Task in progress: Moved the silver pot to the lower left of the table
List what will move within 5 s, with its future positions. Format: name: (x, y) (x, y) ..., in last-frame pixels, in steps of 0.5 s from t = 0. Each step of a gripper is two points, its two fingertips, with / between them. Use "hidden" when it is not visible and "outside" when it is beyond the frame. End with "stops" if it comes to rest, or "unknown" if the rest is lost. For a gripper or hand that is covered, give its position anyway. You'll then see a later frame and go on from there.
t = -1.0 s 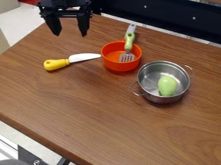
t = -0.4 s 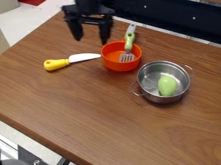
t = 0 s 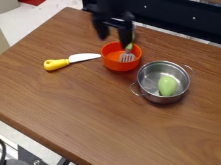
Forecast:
silver pot: (163, 82) (163, 82) (163, 82) (163, 82) (165, 82) (171, 83) (176, 83) (174, 83) (150, 83) (117, 82) (90, 75)
green toy pear: (167, 86) (167, 86) (167, 86) (167, 86) (169, 85) (174, 86) (182, 88) (179, 86) (162, 90) (123, 87) (96, 79)
black robot gripper: (103, 39)/(126, 48) (128, 46)/(145, 58) (145, 52)/(158, 66) (151, 57)/(163, 71) (157, 65)/(167, 75) (161, 68)/(166, 73) (161, 70)/(163, 73) (157, 69)/(160, 72) (134, 69)/(137, 73) (105, 68)/(107, 71) (80, 61)/(83, 64)

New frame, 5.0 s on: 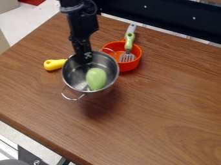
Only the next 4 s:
silver pot: (90, 75) (84, 81) (78, 86) (74, 91) stops
green toy pear: (96, 79) (89, 85) (82, 91) (77, 95) stops
black robot gripper: (80, 61)/(83, 64) (75, 67)/(78, 70) (70, 73)/(73, 76) (67, 76)/(70, 80) (69, 66)/(77, 73) (70, 57)/(83, 67) (82, 53)/(98, 64) (112, 55)/(133, 67) (123, 57)/(145, 68)

